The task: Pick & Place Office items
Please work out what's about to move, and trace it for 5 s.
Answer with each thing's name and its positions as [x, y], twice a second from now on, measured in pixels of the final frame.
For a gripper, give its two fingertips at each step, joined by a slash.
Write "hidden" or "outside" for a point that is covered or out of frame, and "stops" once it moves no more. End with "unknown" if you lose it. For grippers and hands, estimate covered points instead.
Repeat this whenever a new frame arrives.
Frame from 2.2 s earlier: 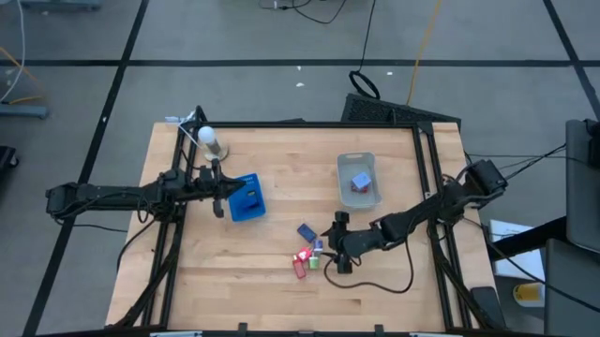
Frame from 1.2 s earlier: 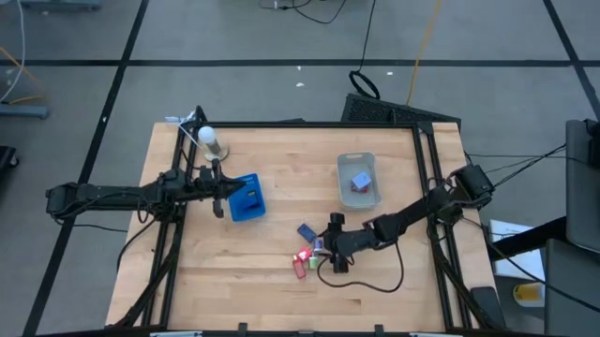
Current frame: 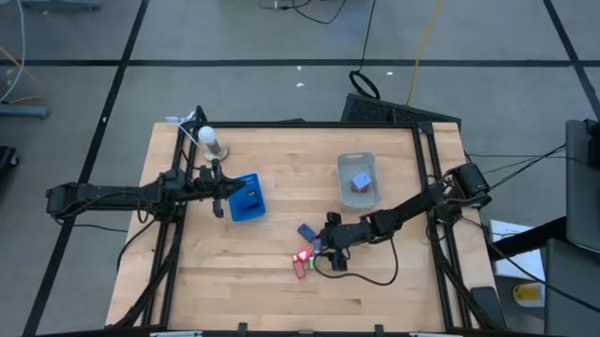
small purple box: [318, 246] [318, 245] [321, 241] [330, 230] [344, 217] [357, 205] [364, 195] [360, 190] [355, 184] hidden hidden
light blue box: [361, 181] [361, 181] [361, 181] [361, 181] [361, 181] [361, 181] [361, 181] [361, 181] [361, 181] hidden [361, 168]
robot's right gripper: [314, 254]/[313, 239] [313, 250]/[313, 240] [314, 250]/[313, 240] [332, 227]/[331, 216] [363, 202]/[364, 193] [366, 202]/[367, 193] [365, 202]/[365, 192] [347, 197]/[350, 187] [348, 185]/[352, 177] [349, 185]/[353, 177] [349, 191]/[354, 182]

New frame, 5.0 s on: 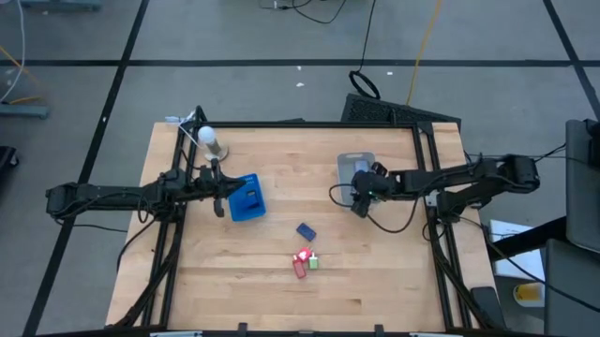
robot's left gripper: [246, 181]/[246, 182] [246, 183]/[246, 183] [246, 183]/[246, 183] [246, 183]/[246, 183] [247, 184]/[247, 185] [247, 182]/[248, 182] [275, 189]/[275, 189] [303, 212]/[303, 215] [313, 222]/[303, 239] [311, 223]/[301, 237] [307, 229]/[303, 236]
robot's right gripper: [349, 191]/[354, 182] [351, 182]/[358, 170] [368, 184]/[368, 181] [374, 185]/[374, 185] [371, 189]/[371, 189] [369, 188]/[370, 188] [369, 187]/[369, 187] [369, 187]/[369, 187] [368, 192]/[368, 192] stops

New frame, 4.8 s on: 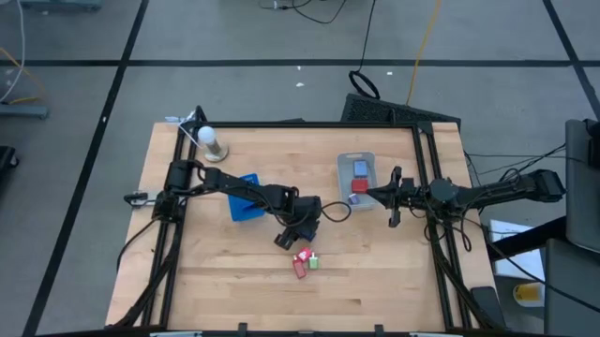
dark blue box: [306, 232] hidden hidden [263, 199] [236, 190] [234, 185] [234, 183] [242, 183] [244, 186] stops
robot's left gripper: [308, 227]/[302, 236] [305, 222]/[300, 230] [298, 215]/[293, 225] [267, 189]/[268, 200] [244, 181]/[246, 191] [239, 185]/[241, 195] [238, 178]/[241, 187] [242, 179]/[245, 186] [242, 186]/[246, 193] [242, 188]/[246, 195] [244, 183]/[251, 198]

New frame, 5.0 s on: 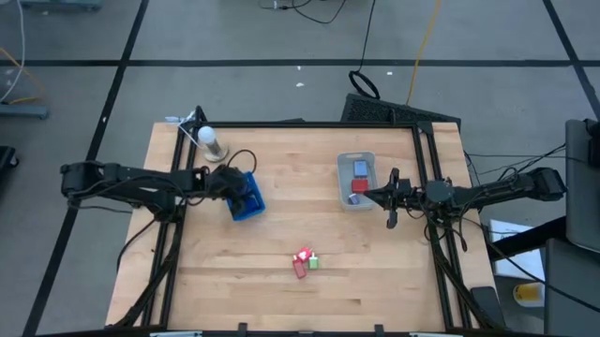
robot's left gripper: [244, 183]/[251, 198] [254, 182]/[256, 191] [243, 194]/[243, 194] [240, 189]/[240, 190] stops
robot's right gripper: [365, 194]/[365, 194] [365, 194]/[365, 194] [364, 195]/[364, 194] [363, 194]/[363, 194] [361, 191]/[361, 191] [344, 201]/[344, 201] [329, 234]/[328, 227] [314, 258]/[315, 235] [312, 272]/[314, 249] stops

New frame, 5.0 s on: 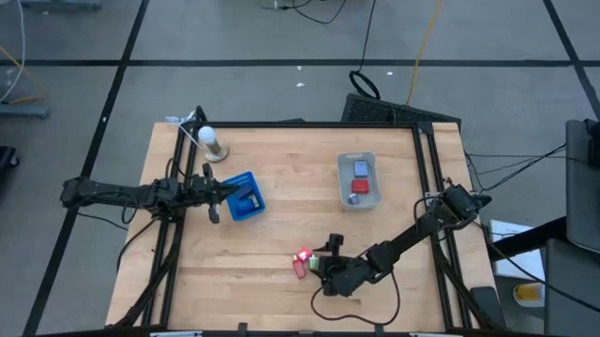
green sharpener: [313, 262] [313, 263] [314, 256] [338, 228] [357, 204] [359, 200] [352, 191] hidden hidden hidden hidden
robot's right gripper: [309, 270]/[312, 252] [310, 269]/[311, 258] [312, 261]/[314, 251] [341, 230]/[341, 218] [362, 206]/[363, 197] [364, 207]/[364, 197] [352, 188]/[355, 179] [357, 174]/[362, 167] [357, 179]/[362, 172] [352, 181]/[362, 168] [341, 181]/[346, 165]

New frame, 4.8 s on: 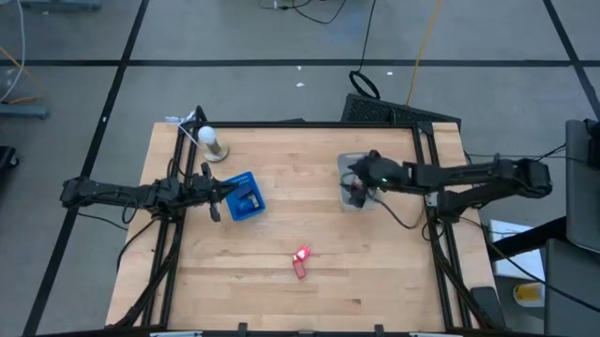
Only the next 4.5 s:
robot's right gripper: [340, 181]/[348, 166] [361, 181]/[363, 171] [363, 188]/[363, 187] [362, 191]/[362, 190] [362, 191]/[362, 190] [350, 198]/[350, 198] [323, 221]/[323, 216] [305, 249]/[302, 232] [303, 261]/[297, 245] [301, 260]/[295, 246]

